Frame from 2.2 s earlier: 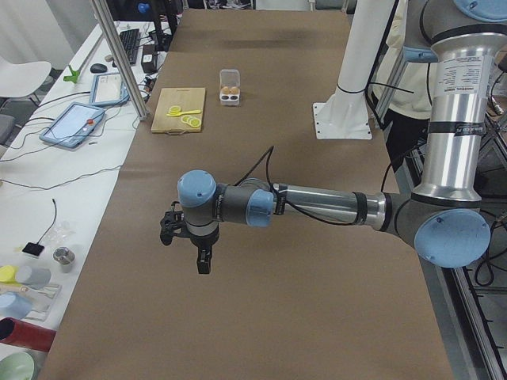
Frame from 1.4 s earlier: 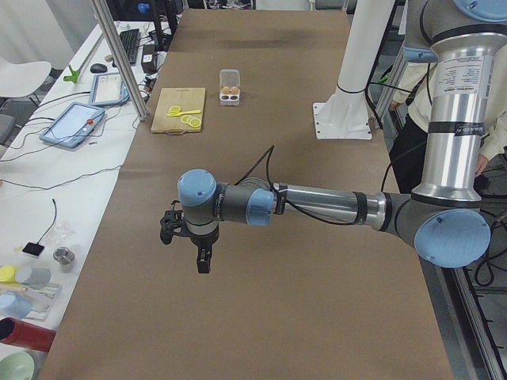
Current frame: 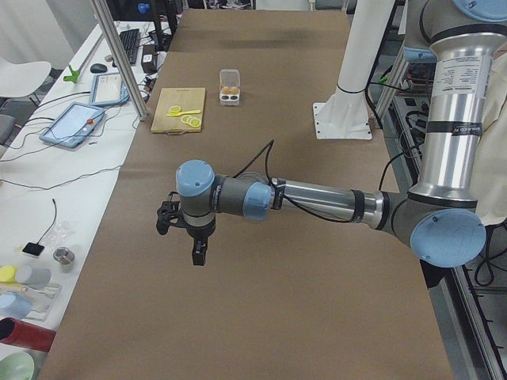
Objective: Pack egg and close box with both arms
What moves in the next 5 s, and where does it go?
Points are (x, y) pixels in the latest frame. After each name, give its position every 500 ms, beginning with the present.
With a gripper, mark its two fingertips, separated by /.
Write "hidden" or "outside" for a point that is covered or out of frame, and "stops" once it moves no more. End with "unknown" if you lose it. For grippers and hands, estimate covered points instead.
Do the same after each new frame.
robot's left gripper: (201, 262)/(206, 235) (185, 222)/(194, 198) (195, 191)/(202, 172) (205, 190)/(210, 173) (220, 199)/(221, 182) (229, 201)/(229, 186) (234, 203)/(235, 190) (240, 204)/(240, 192) (242, 206)/(243, 194) stops

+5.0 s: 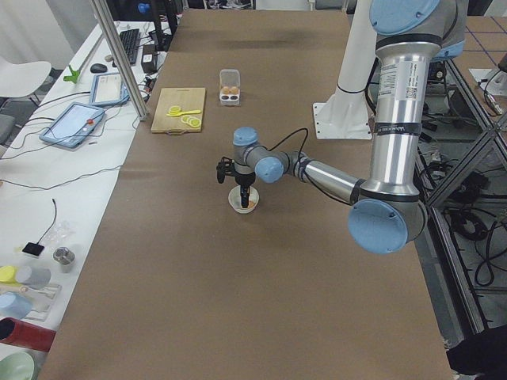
brown egg: (247, 205) (247, 205) (247, 205) (247, 205) (247, 205) (248, 205) (248, 204) (248, 201) (242, 185) (229, 156) (217, 127)
robot's left gripper: (245, 208)/(245, 195) (246, 209)/(246, 196) (247, 210)/(247, 198) (248, 210)/(248, 198) (248, 210)/(249, 198) (248, 210)/(249, 198) (249, 209)/(249, 199) (248, 209)/(249, 200) (247, 202)/(247, 193) (232, 177)/(232, 168) (217, 135)/(218, 126)

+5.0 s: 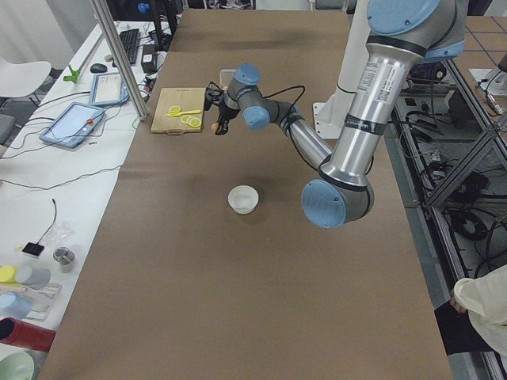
brown egg: (217, 127) (225, 105) (226, 98) (227, 94) (227, 90) (227, 89) (230, 93) (234, 97) (234, 97) (234, 97) hidden
robot's left gripper: (217, 135)/(218, 127) (224, 111)/(225, 103) (230, 98)/(230, 90) (231, 95)/(231, 88) (229, 97)/(230, 89) (228, 95)/(228, 88) (227, 98)/(228, 87) (226, 94)/(228, 80) (219, 101)/(222, 88) (210, 113)/(212, 97) (200, 118)/(201, 101)
robot's right gripper: outside outside (247, 1)/outside (247, 1)/outside (247, 1)/outside (247, 1)/outside (247, 1)/outside (246, 1)/outside (245, 1)/outside (243, 8)/(244, 4) (241, 26)/(241, 24)

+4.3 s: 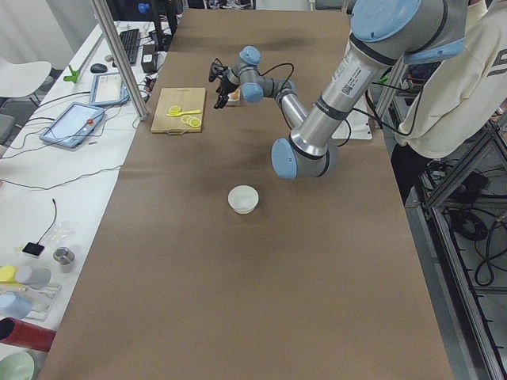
robot's left gripper: (215, 109)/(217, 94) (203, 116)/(205, 99) (196, 122)/(198, 104) (194, 124)/(195, 106) (194, 125)/(195, 107) (193, 127)/(195, 109) (191, 128)/(192, 110) (188, 144)/(191, 126) (181, 178)/(187, 159) (184, 222)/(192, 201) (188, 251)/(197, 227)
robot's right gripper: (244, 4)/outside (241, 17)/(242, 14) (239, 38)/(239, 38) (234, 56)/(234, 56) (233, 69)/(233, 69) (231, 77)/(231, 77) (227, 92)/(227, 92) (223, 93)/(224, 92) (221, 70)/(225, 67) (232, 37)/(233, 30) (244, 15)/(242, 7)

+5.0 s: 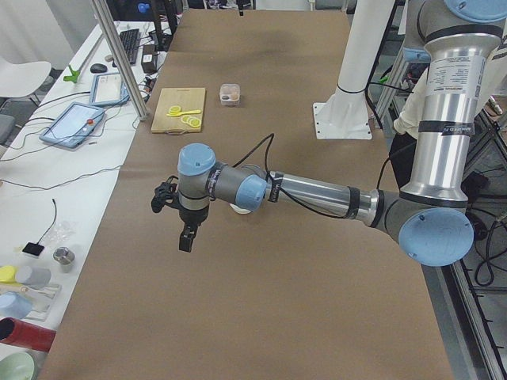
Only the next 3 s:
robot's left gripper: (188, 251)/(197, 227) (201, 273)/(208, 247) (207, 276)/(212, 247) stops
robot's right gripper: (243, 15)/(242, 7) (253, 4)/outside (255, 1)/outside stops

